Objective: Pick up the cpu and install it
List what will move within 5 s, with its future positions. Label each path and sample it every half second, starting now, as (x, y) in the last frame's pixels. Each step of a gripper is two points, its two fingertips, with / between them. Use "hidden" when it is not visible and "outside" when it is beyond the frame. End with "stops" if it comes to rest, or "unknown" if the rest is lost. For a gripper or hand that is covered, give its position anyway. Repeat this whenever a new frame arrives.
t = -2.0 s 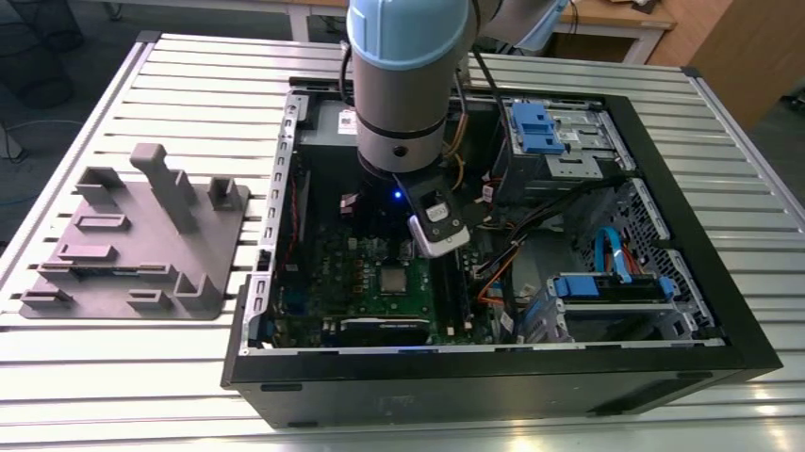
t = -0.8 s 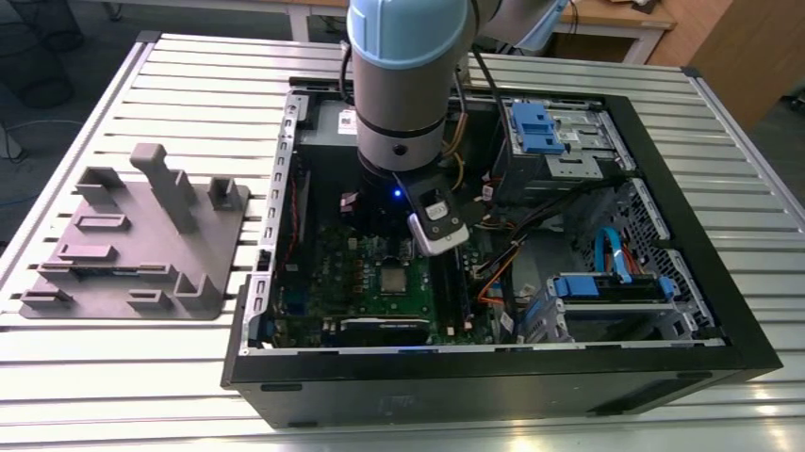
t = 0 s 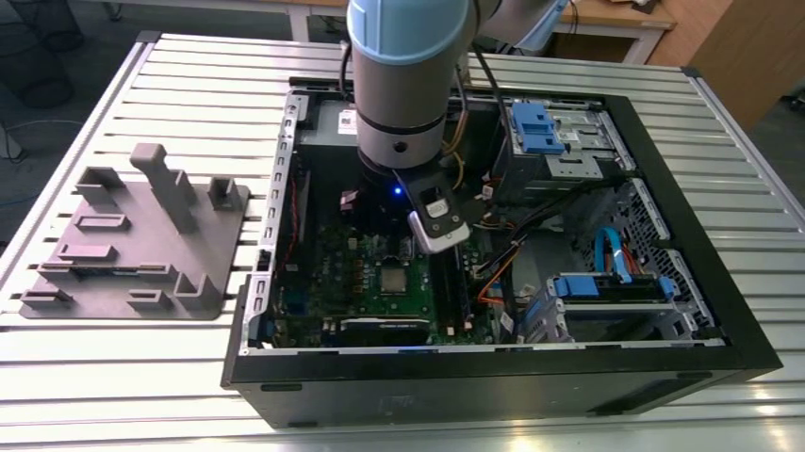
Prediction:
gripper: (399, 258)/(399, 258) (400, 258)/(399, 258) (400, 258)/(399, 258) (400, 258)/(400, 258) (407, 257)/(406, 257) (414, 257)/(414, 257) (420, 257)/(420, 257) (427, 257)/(427, 257) stops

